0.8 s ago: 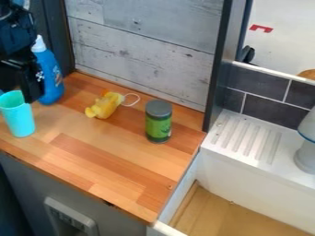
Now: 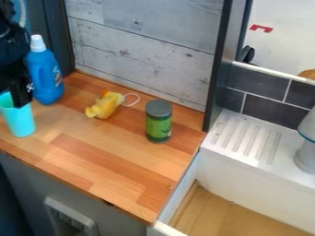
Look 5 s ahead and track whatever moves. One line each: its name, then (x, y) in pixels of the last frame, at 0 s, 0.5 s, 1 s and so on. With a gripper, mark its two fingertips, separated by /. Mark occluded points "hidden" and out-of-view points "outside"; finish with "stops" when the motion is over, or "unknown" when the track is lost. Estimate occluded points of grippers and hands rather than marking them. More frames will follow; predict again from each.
turquoise plastic cup: (17, 114) (16, 115) (15, 116) (14, 117) (19, 95) (40, 101) (63, 129) (75, 143) (80, 148) stops
black robot gripper: (16, 107)/(27, 102) (17, 114)/(28, 110) (19, 121)/(28, 117) (20, 128)/(28, 124) (24, 104)/(32, 99) (43, 109)/(52, 104) (65, 137)/(76, 132) (77, 154)/(87, 148) (77, 148)/(88, 147) (59, 108)/(73, 118) (36, 51)/(57, 64)

